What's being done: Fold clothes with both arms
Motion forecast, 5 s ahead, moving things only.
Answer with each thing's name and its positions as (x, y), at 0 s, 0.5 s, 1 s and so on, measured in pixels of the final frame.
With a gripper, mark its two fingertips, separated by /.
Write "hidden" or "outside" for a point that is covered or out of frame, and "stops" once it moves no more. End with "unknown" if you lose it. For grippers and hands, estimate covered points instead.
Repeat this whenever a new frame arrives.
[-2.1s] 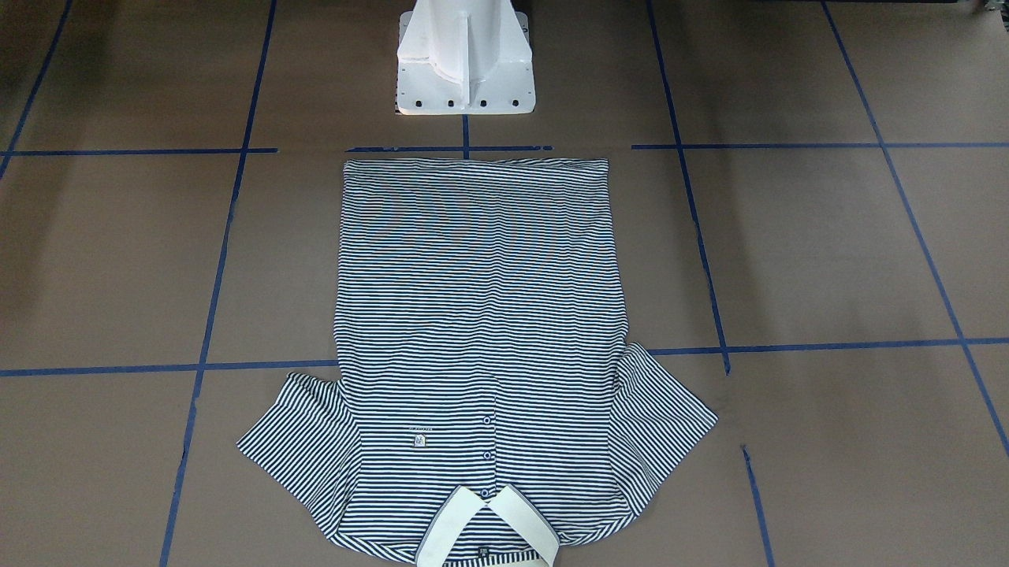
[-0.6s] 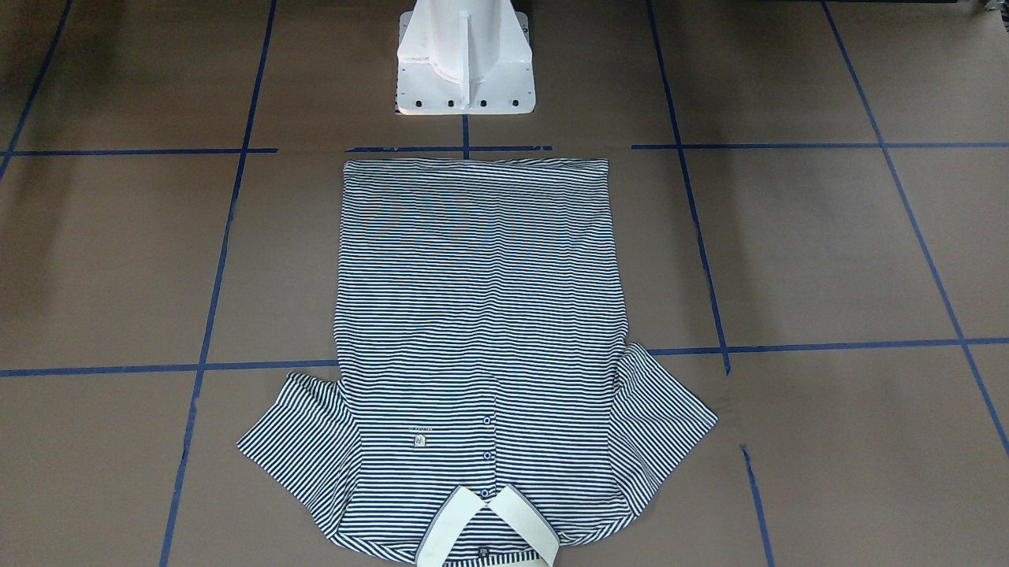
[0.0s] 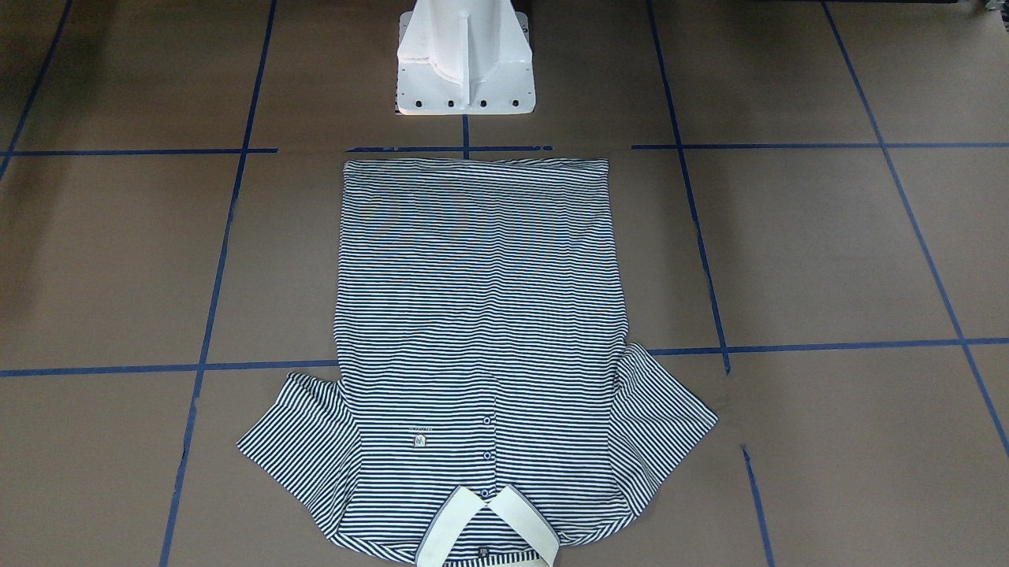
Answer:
robot's right gripper: outside outside (115, 374)/(64, 370) (214, 424)/(171, 417) (250, 452)/(213, 443) (265, 467)/(228, 458) (269, 470)/(234, 461) (271, 460)/(237, 452) (267, 448)/(234, 441) stops

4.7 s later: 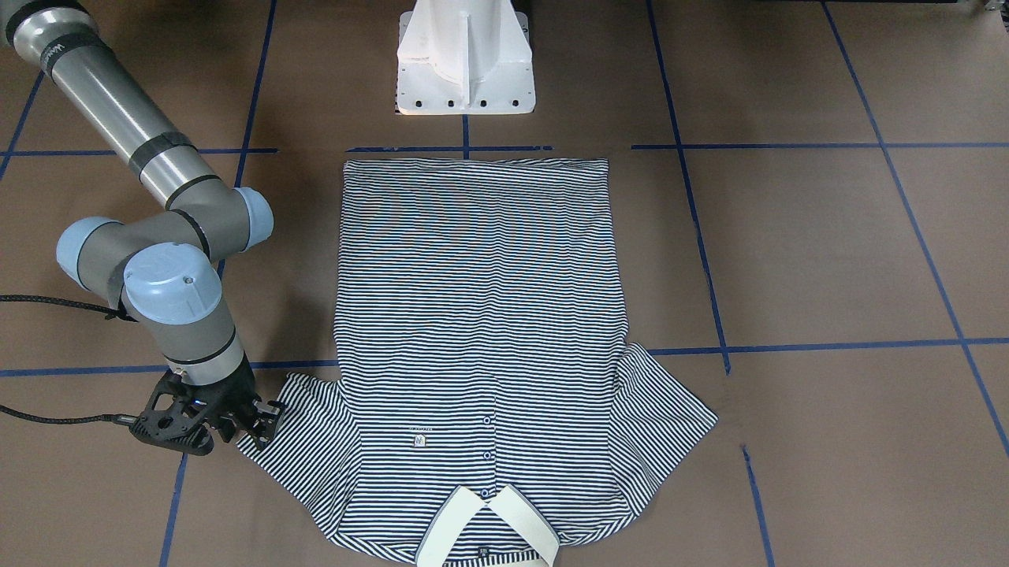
robot's left gripper: outside outside outside outside outside outside outside outside outside/(982, 293) (936, 359)/(861, 325) (809, 373)/(744, 358)
robot's right gripper: (265, 446)/(233, 438) (254, 446)/(237, 442) (247, 446)/(242, 445) (269, 443)/(269, 443) (372, 415)/(372, 415) (426, 409)/(426, 409) (444, 414)/(431, 405) (396, 468)/(331, 443) (199, 490)/(109, 481) outside outside

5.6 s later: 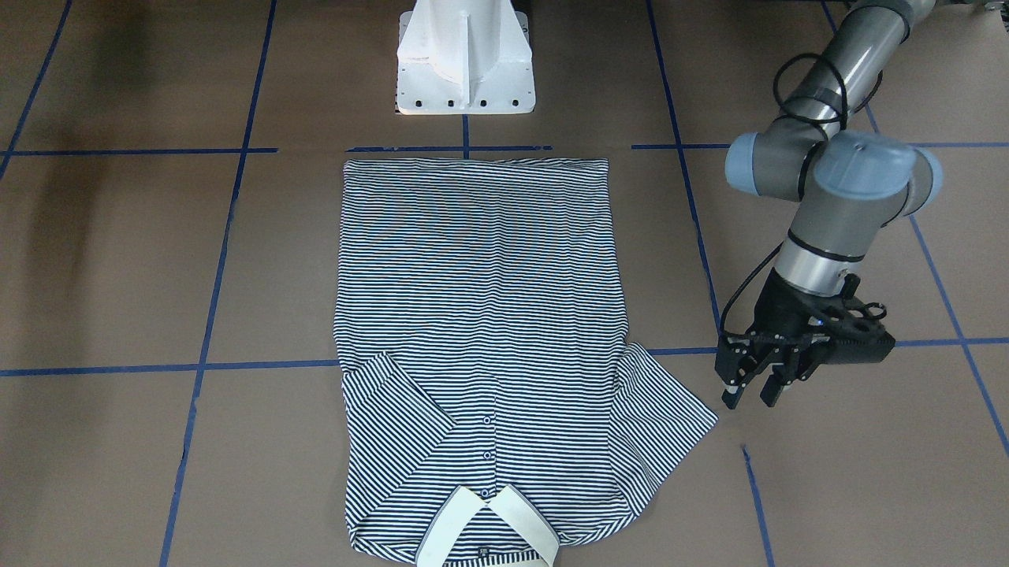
robot's left gripper: (750, 427)/(716, 432) (734, 442)/(706, 445) (730, 442)/(700, 443) (728, 441)/(698, 440) (722, 436)/(694, 435) (719, 433)/(692, 433) (715, 429)/(689, 429) (693, 428)/(692, 428) (652, 416)/(651, 416) (572, 415)/(571, 415) (562, 415)/(548, 416)

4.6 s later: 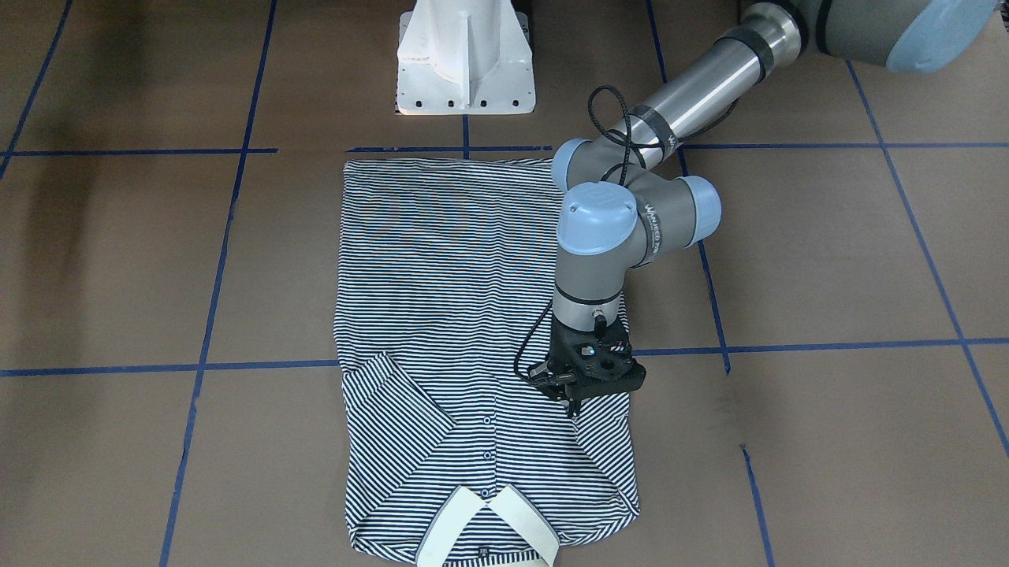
robot's left gripper: (568, 416)/(567, 416) (564, 414)/(543, 414) (591, 370)/(529, 360) (590, 283)/(533, 266) (598, 227)/(546, 213) (598, 187)/(565, 183) (611, 172)/(583, 170) (605, 164)/(581, 163) (606, 165)/(582, 163) stops
robot's right gripper: outside outside outside (102, 218)/(40, 218) (260, 183)/(211, 178) (311, 158)/(268, 153) stops

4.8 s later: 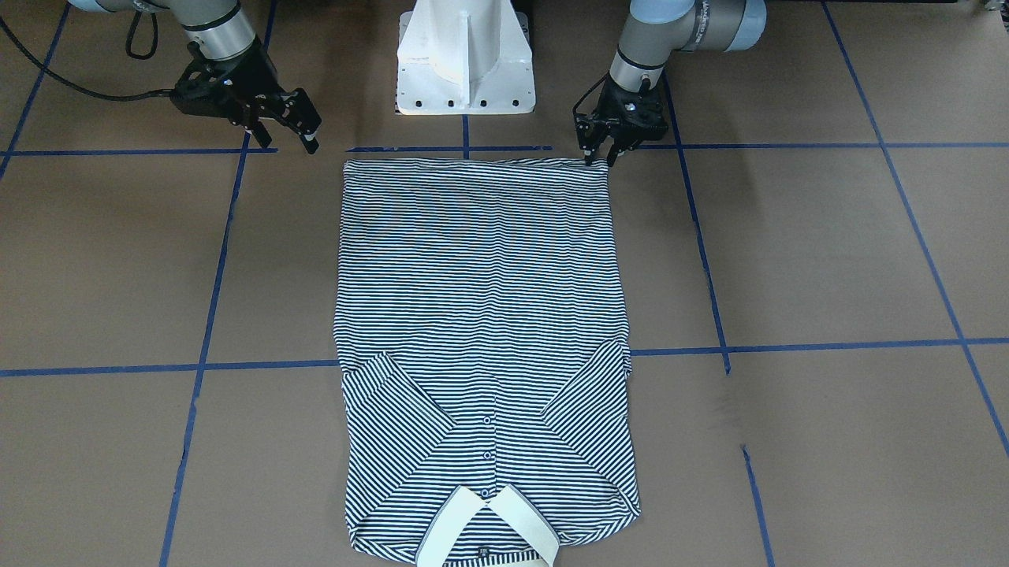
robot's right gripper: (315, 152)/(271, 147) (315, 152)/(272, 147) (326, 155)/(294, 148) (357, 166)/(334, 159) (360, 171)/(336, 163) (359, 173)/(336, 166) (365, 175)/(343, 168) (360, 173)/(355, 171) (349, 166)/(349, 166) (358, 162)/(349, 159) (366, 168)/(342, 158)

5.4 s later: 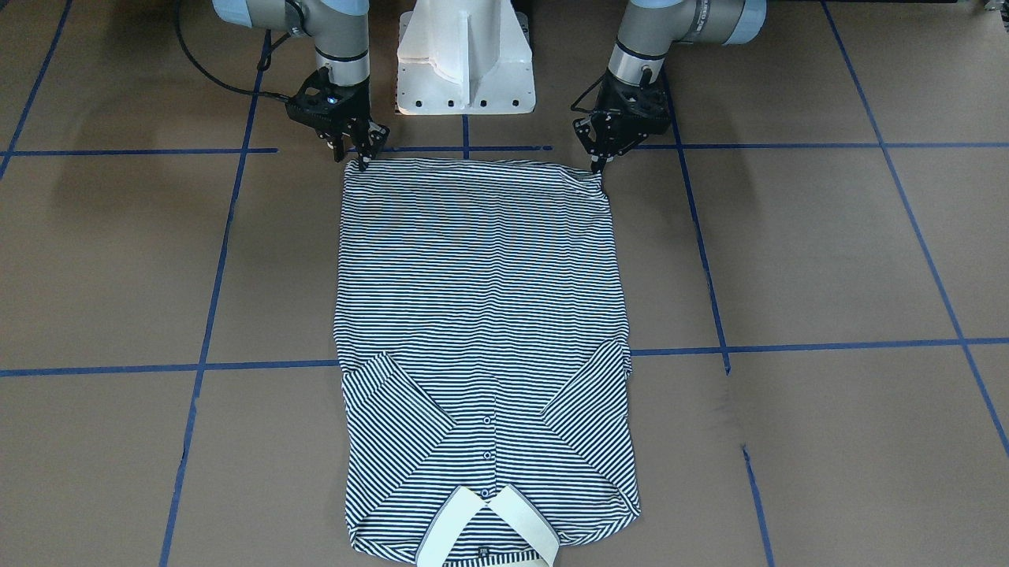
striped polo shirt: (486, 359) (486, 358) (486, 358) (478, 291) (469, 221) (471, 249) (475, 291) (476, 311) stops
robot's left gripper: (595, 175)/(595, 175) (595, 175)/(594, 175) (594, 168)/(594, 168) (597, 72)/(596, 72) (600, 14)/(599, 14) (616, 109)/(615, 109) (621, 249)/(621, 249) (624, 349)/(623, 349) (629, 359)/(628, 359) (655, 326)/(608, 314) (647, 267)/(595, 254)
robot's right gripper: (364, 170)/(343, 161) (359, 168)/(355, 166) (357, 156)/(356, 156) (339, 61)/(338, 61) (314, 13)/(313, 12) (301, 91)/(300, 91) (320, 230)/(319, 229) (332, 329)/(331, 329) (324, 358)/(320, 356) (319, 369)/(279, 356) (301, 362)/(239, 348)

